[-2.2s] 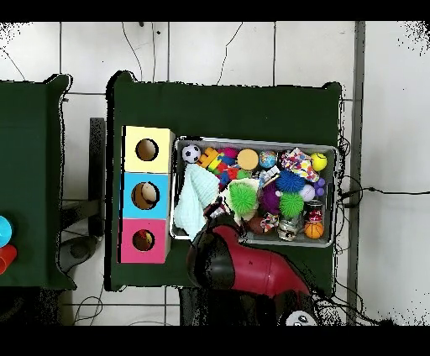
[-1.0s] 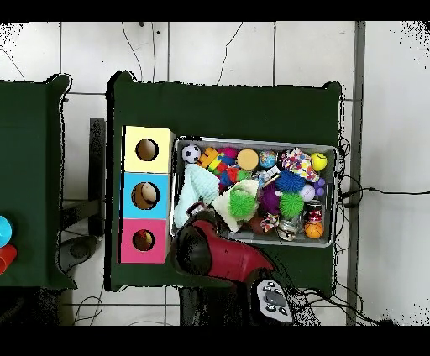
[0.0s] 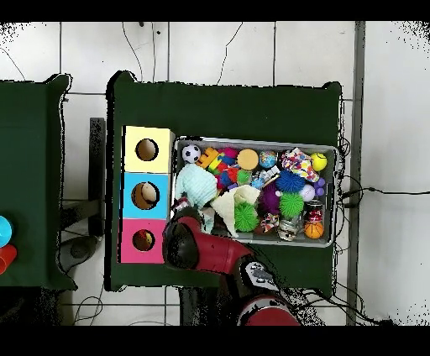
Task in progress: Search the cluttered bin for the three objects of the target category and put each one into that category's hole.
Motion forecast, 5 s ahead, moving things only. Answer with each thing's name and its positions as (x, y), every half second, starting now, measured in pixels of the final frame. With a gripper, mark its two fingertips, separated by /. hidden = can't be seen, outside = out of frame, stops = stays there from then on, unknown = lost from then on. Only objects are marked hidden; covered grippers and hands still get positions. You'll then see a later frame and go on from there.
mint green cloth: (197, 193) (196, 194) (196, 196) (202, 198) (222, 201) (236, 202) (248, 204) (270, 208) (277, 208) stops
cream cloth: (235, 207) (235, 207) (236, 207) (239, 207) (245, 206) (245, 206) (244, 207) (241, 209) stops
gripper: (188, 197)/(196, 206) (187, 199)/(195, 207) (191, 196)/(197, 202) (200, 202)/(200, 203) (227, 212)/(228, 213) (248, 215)/(249, 216) (258, 213)/(258, 213) (285, 218)/(286, 219) (290, 215)/(291, 216) (285, 208)/(296, 218) (282, 202)/(291, 212)

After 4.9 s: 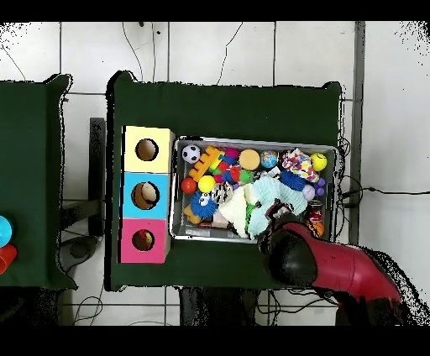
mint green cloth: (275, 206) (276, 205) (276, 206) (277, 207) (276, 209) (276, 210) (277, 210) (278, 210) (281, 207) stops
cream cloth: (239, 208) (239, 207) (238, 206) (239, 206) (238, 206) (238, 207) (239, 208) (243, 208) (257, 204) stops
blue spiky ball with eyes: (204, 205) (204, 205) (204, 205) hidden hidden (203, 204) (205, 208) (212, 208) (237, 205) (249, 210) (244, 209)
gripper: (284, 204)/(294, 214) (274, 198)/(283, 208) (251, 194)/(260, 205) (215, 190)/(225, 199) (199, 189)/(207, 197) (204, 200)/(212, 209) (212, 214)/(215, 217) (219, 219)/(219, 219) (250, 212)/(250, 212) (266, 215)/(266, 215) (260, 209)/(260, 210)

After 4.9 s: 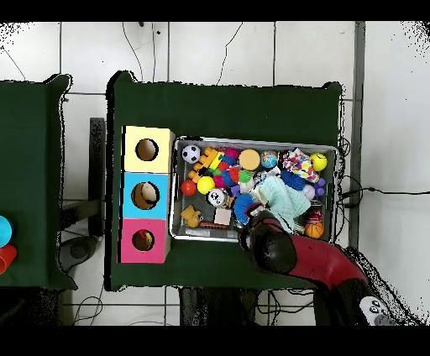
cream cloth: (260, 203) (254, 203) (251, 204) (251, 205) (249, 206) (249, 209) stops
blue spiky ball with eyes: (246, 208) (234, 211) (228, 212) stops
gripper: (260, 209)/(260, 210) (251, 205)/(260, 215) (252, 205)/(260, 214) (239, 204)/(248, 213) (213, 200)/(222, 210) (206, 201)/(212, 211) (203, 219)/(207, 230) (197, 221)/(199, 232) (190, 218)/(191, 230) (184, 217)/(186, 228) (180, 215)/(183, 225)

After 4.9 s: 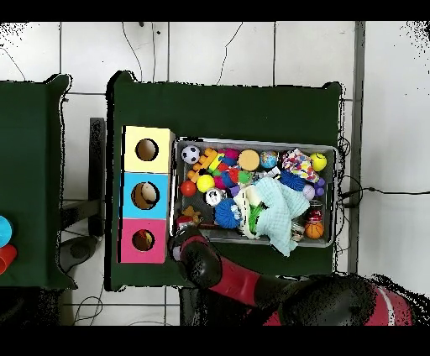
small brown teddy bear: (191, 216) (192, 216) (195, 215) (201, 214) (203, 214) (203, 214) (203, 214) (203, 214) (203, 215) stops
gripper: (180, 215)/(182, 226) (181, 215)/(185, 225) (187, 215)/(190, 225) (196, 215)/(199, 225) (199, 215)/(201, 225) (198, 215)/(201, 225) (194, 215)/(198, 225) (195, 214)/(199, 225) (195, 214)/(200, 225) (198, 214)/(202, 225) (203, 221)/(203, 221)

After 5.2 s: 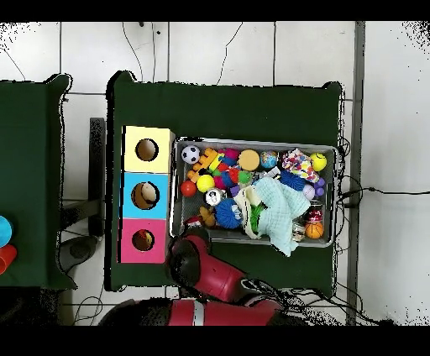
small brown teddy bear: (207, 216) (209, 216) (216, 218) (221, 221) (222, 223) (220, 222) (215, 220) stops
gripper: (204, 222)/(204, 222) (205, 222)/(205, 222) (214, 222)/(214, 222) (224, 228)/(224, 228) (229, 233)/(229, 233) (227, 237)/(227, 237) (227, 236)/(227, 236) (227, 231)/(228, 233) (227, 215)/(232, 227) (229, 209)/(234, 221) (229, 212)/(234, 224)

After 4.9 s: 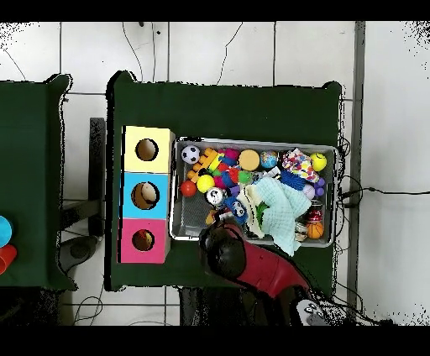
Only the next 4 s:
gripper: (229, 211)/(234, 223) (230, 213)/(235, 225) (230, 211)/(235, 223) (226, 212)/(230, 223) (222, 214)/(226, 226) (218, 220)/(223, 232) (218, 221)/(222, 232) (217, 218)/(222, 228) (217, 217)/(222, 228)

